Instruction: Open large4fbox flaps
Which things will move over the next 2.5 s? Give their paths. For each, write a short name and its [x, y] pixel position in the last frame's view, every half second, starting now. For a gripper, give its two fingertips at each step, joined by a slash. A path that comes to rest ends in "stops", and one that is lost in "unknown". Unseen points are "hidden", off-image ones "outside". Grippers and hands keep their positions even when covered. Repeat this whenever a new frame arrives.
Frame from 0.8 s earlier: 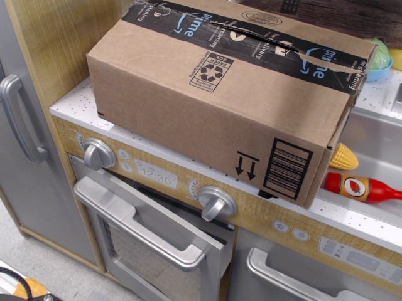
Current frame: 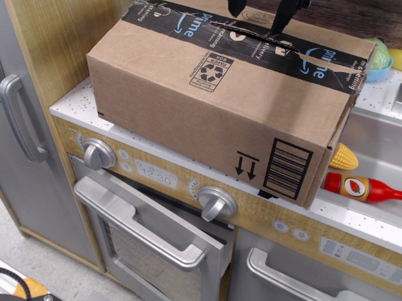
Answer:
black robot gripper: [235, 16]/[275, 34] [232, 38]/[274, 53] [231, 41]/[275, 56] [231, 39]/[277, 55] [200, 29]/[251, 46] [155, 53]/[212, 71]

